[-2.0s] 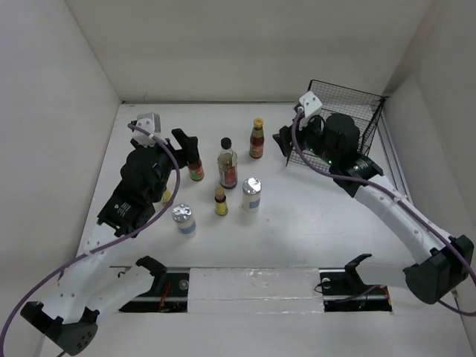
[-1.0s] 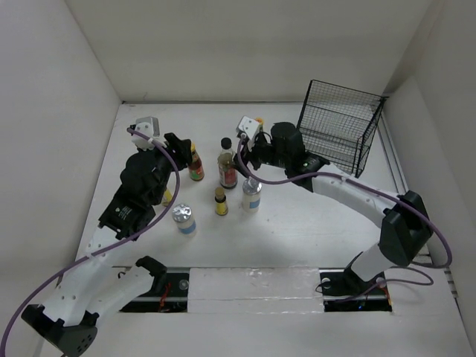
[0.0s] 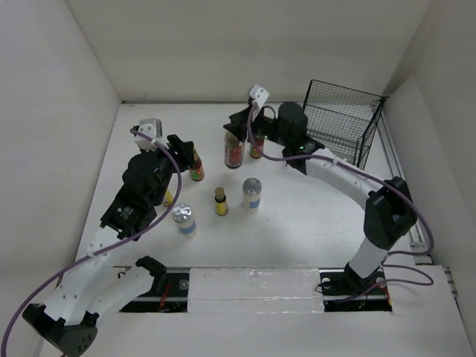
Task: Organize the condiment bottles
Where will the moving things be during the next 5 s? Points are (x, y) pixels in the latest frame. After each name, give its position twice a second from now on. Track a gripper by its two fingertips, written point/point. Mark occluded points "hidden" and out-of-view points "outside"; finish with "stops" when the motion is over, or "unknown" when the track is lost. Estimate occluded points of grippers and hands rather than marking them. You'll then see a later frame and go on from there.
tall clear bottle with black cap: (234, 144) (314, 62) (322, 70) (327, 75) (318, 108) stops
blue-label shaker with silver lid: (251, 195) (251, 195) (251, 195) (251, 195) (251, 195) (251, 195) (251, 195) (251, 195) (251, 195) (291, 148) (331, 101)
robot's right gripper: (225, 122)/(230, 115) (315, 15)/(325, 11) (333, 31)/(343, 30) (330, 36)/(339, 35) (317, 80)/(325, 79) (311, 80)/(332, 77) (322, 60)/(327, 58) (253, 170)/(268, 152) (248, 196)/(261, 175) (249, 190)/(257, 177) (322, 100)/(342, 94)

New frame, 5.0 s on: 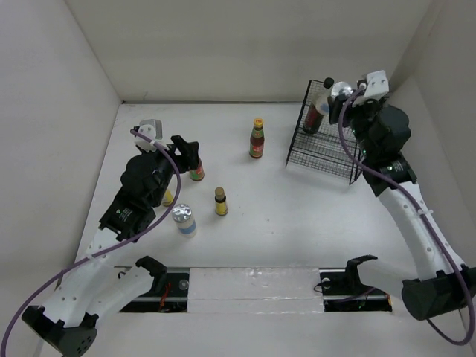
blue-label shaker with silver lid: (332, 99) (353, 93) (346, 96) (340, 106) (335, 120) stops
blue-label shaker with silver lid: (184, 220) (184, 220) (184, 220) (184, 220) (184, 220) (184, 220) (184, 220) (184, 220) (198, 200) (284, 89) (367, 90)
robot's left gripper: (176, 144)/(195, 142) (176, 144)/(195, 142) (176, 144)/(196, 142) (176, 144)/(196, 142) (176, 144)/(196, 142) (174, 144)/(194, 142) (138, 149)/(160, 136) (113, 160)/(133, 143) (117, 158)/(140, 143) (127, 154)/(152, 141) (136, 152)/(161, 140)
robot's right gripper: (329, 96)/(349, 91) (355, 81)/(373, 79) (347, 84)/(364, 82) (340, 96)/(356, 95) (333, 105)/(351, 104) (337, 86)/(351, 84) (210, 206)/(214, 179) (184, 222)/(185, 196) (179, 221)/(180, 204) (266, 96)/(286, 79) (360, 82)/(382, 80)

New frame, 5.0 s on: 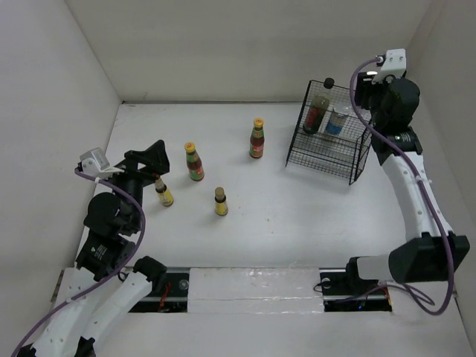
blue-label shaker with silver lid: (370, 90) (369, 98) (370, 99) (362, 114) (357, 125) (356, 124) (361, 125) stops
red sauce bottle with yellow cap: (257, 139) (257, 139) (257, 139) (257, 139) (257, 139) (257, 139) (257, 139) (257, 138) (257, 137) (265, 135) (312, 104)
robot's right gripper: (360, 82)/(382, 81) (367, 79)/(387, 78) (370, 83)/(389, 83) (361, 103)/(379, 103) (357, 111)/(374, 112) (362, 101)/(383, 103) (361, 89)/(372, 90) (257, 120)/(274, 104) (253, 127)/(265, 116) (260, 128)/(266, 123) (315, 87)/(324, 83)

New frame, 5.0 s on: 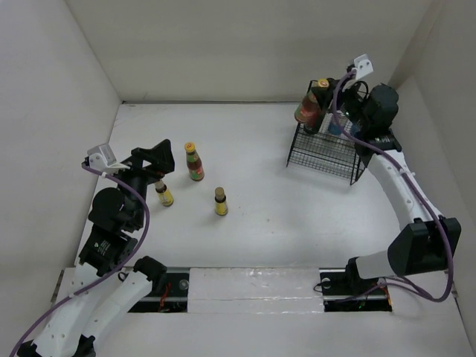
red sauce bottle with yellow cap: (311, 103) (320, 112) (318, 111) (312, 119) (309, 127) stops
small yellow-label bottle: (221, 202) (221, 202) (221, 202) (221, 202) (221, 202) (221, 202) (221, 202) (221, 202) (219, 203) (256, 177) (300, 148)
robot's left gripper: (142, 150)/(168, 139) (142, 150)/(168, 139) (143, 150)/(169, 139) (143, 150)/(169, 139) (144, 149)/(170, 139) (145, 149)/(171, 139) (145, 149)/(170, 139) (145, 149)/(170, 139) (145, 149)/(170, 139) (160, 146)/(186, 146) (182, 144)/(207, 155)
robot's right gripper: (311, 86)/(321, 82) (320, 91)/(329, 88) (321, 85)/(330, 82) (308, 105)/(317, 103) (303, 112)/(320, 107) (302, 104)/(324, 98) (260, 126)/(266, 122) (220, 198)/(227, 175) (211, 197)/(213, 190) (245, 142)/(251, 135) (346, 104)/(356, 103)

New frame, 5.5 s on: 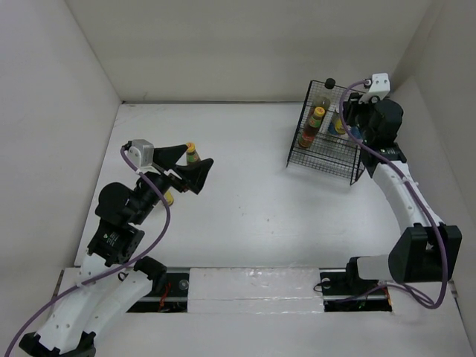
small yellow-label bottle: (344, 120) (335, 126) (331, 137) stops
small yellow-label bottle: (164, 193) (164, 193) (164, 193) (164, 193) (164, 193) (164, 193) (164, 193) (173, 189) (188, 182) (321, 105) (354, 120)
robot's left gripper: (187, 145)/(212, 158) (188, 145)/(213, 157) (189, 145)/(214, 157) (189, 145)/(214, 158) (170, 144)/(196, 147) (137, 150)/(162, 141) (131, 152)/(155, 142) (132, 152)/(157, 143) (132, 152)/(157, 143) (139, 151)/(164, 142) (142, 150)/(168, 142)
robot's right gripper: (345, 101)/(354, 101) (336, 108)/(344, 107) (330, 121)/(337, 121) (327, 119)/(343, 120) (306, 103)/(310, 101) (191, 184)/(196, 165) (165, 192)/(168, 173) (151, 190)/(153, 179) (169, 193)/(170, 185) (325, 86)/(336, 82) (364, 104)/(374, 105)

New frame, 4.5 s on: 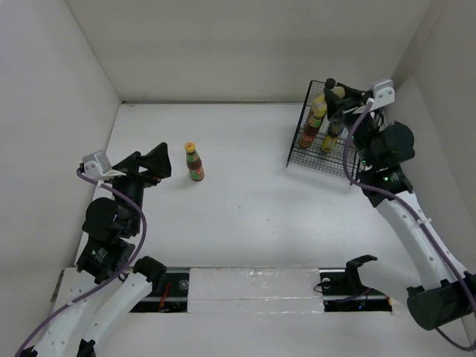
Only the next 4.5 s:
small yellow-label bottle: (326, 101) (355, 120) (358, 132) (352, 141) (349, 143) (348, 144) (348, 144) (348, 144) (348, 144) hidden
red sauce bottle with yellow cap: (194, 163) (194, 163) (194, 163) (194, 163) (194, 163) (194, 163) (194, 163) (194, 163) (194, 163) (261, 128)
robot's left gripper: (139, 151)/(164, 142) (142, 150)/(168, 142) (143, 149)/(169, 141) (144, 149)/(170, 141) (144, 149)/(170, 141) (145, 149)/(171, 141) (140, 150)/(165, 141) (136, 151)/(161, 141) (138, 151)/(163, 142) (154, 147)/(180, 142)
robot's right gripper: (325, 86)/(336, 82) (364, 104)/(374, 105) (364, 99)/(373, 99) (353, 123)/(361, 124) (350, 125)/(359, 126) (351, 115)/(368, 117) (256, 123)/(266, 113) (195, 169)/(202, 148) (183, 157)/(186, 148) (235, 125)/(241, 115)

